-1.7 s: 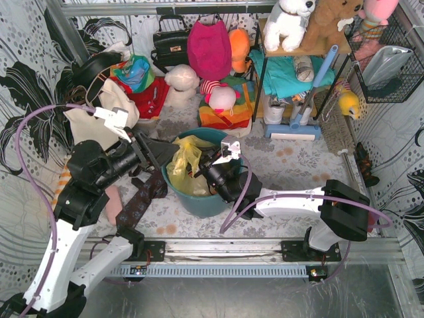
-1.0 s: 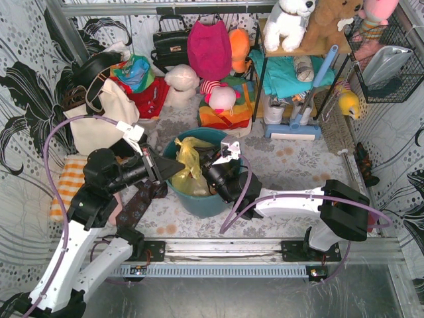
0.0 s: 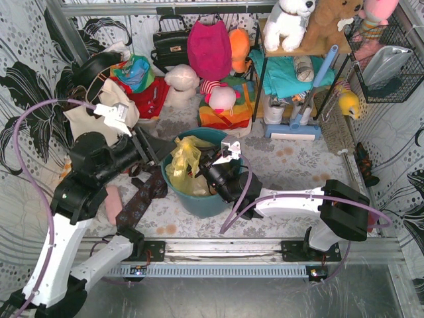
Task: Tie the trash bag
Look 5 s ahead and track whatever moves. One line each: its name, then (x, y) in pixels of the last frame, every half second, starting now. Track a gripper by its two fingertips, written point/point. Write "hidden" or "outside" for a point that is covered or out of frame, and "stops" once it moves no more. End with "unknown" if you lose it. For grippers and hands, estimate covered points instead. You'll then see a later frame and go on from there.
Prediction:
robot's left gripper: (167, 144)/(177, 144) (171, 139)/(180, 137) (180, 139)/(181, 139) (181, 139)/(181, 139) (181, 138)/(181, 138) (181, 138)/(181, 138) (182, 140)/(182, 140) (182, 140)/(182, 140) (182, 140)/(182, 140) (182, 137)/(182, 137) (179, 126)/(179, 126)
robot's right gripper: (178, 143)/(178, 143) (177, 143)/(177, 143) (177, 143)/(177, 143) (177, 144)/(179, 143) (186, 147)/(188, 146) (202, 153)/(204, 152) (204, 148)/(213, 146) (193, 161)/(207, 159) (192, 161)/(202, 159) (200, 164)/(200, 164) (204, 173)/(204, 173)

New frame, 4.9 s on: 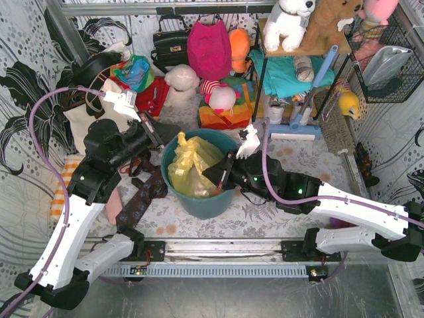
robot's left gripper: (179, 127)/(179, 127) (174, 120)/(174, 120) (167, 110)/(167, 110) (164, 107)/(164, 107) (164, 112)/(164, 112) (162, 118)/(162, 118) (159, 122)/(166, 120) (155, 126)/(170, 122) (174, 126)/(186, 124) (180, 123)/(180, 123) (175, 132)/(175, 132)
robot's right gripper: (203, 172)/(203, 172) (205, 176)/(205, 176) (208, 179)/(208, 179) (211, 181)/(211, 181) (219, 185)/(219, 185) (227, 186)/(227, 186) (228, 183)/(228, 183) (218, 179)/(218, 179) (218, 177)/(218, 177) (230, 168)/(230, 168) (244, 151)/(244, 151)

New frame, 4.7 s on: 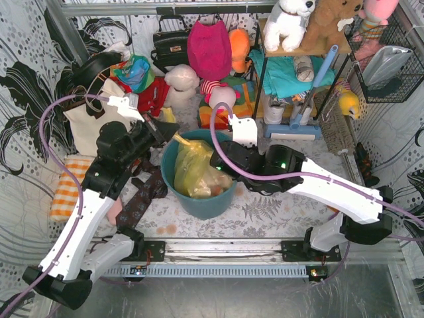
robot's left gripper: (177, 124)/(177, 124) (172, 137)/(172, 137) (161, 146)/(161, 146) (166, 146)/(166, 146) (168, 144)/(168, 144) (168, 144)/(168, 144) (168, 144)/(168, 144) (168, 144)/(168, 144) (170, 146)/(170, 146) (163, 148)/(163, 148) (154, 148)/(154, 148)
robot's right gripper: (239, 164)/(239, 164) (243, 145)/(243, 145) (262, 145)/(262, 145) (240, 155)/(255, 151) (206, 179)/(221, 165) (216, 168)/(219, 165) (214, 171)/(216, 169) (221, 161)/(221, 161) (229, 144)/(229, 144) (248, 134)/(248, 134) (265, 134)/(265, 134)

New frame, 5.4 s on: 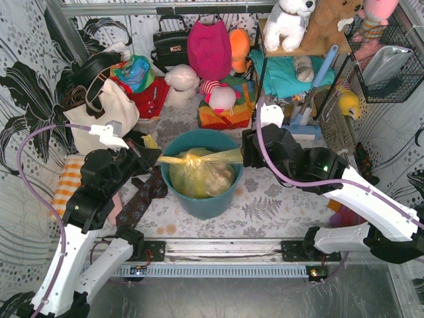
robot's left gripper: (160, 150)/(160, 150) (162, 150)/(162, 150) (163, 149)/(163, 149) (163, 148)/(163, 148) (163, 149)/(163, 149) (158, 149)/(158, 149) (154, 149)/(154, 149) (153, 149)/(153, 149) (162, 150)/(162, 150) (171, 128)/(171, 128) (176, 135)/(176, 135)
robot's right gripper: (242, 150)/(256, 146) (217, 163)/(238, 149) (225, 155)/(239, 145) (231, 148)/(231, 148) (236, 139)/(236, 139) (250, 129)/(250, 129) (257, 130)/(257, 130) (259, 131)/(259, 131) (261, 141)/(261, 141) (246, 116)/(246, 116) (245, 121)/(245, 121)

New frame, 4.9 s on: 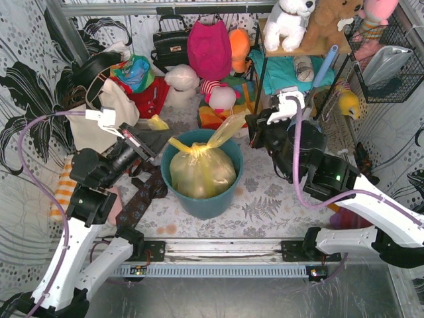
robot's left gripper: (173, 129)/(173, 129) (180, 124)/(180, 124) (178, 124)/(180, 125) (167, 126)/(180, 129) (107, 114)/(133, 105) (119, 144)/(143, 134) (119, 167)/(139, 155) (125, 161)/(145, 152) (134, 150)/(156, 146) stops
robot's right gripper: (247, 116)/(247, 116) (243, 113)/(243, 113) (243, 109)/(243, 109) (247, 118)/(247, 118) (270, 111)/(270, 111) (295, 133)/(318, 135) (305, 165)/(328, 170) (305, 154)/(327, 159) (294, 154)/(316, 156) stops

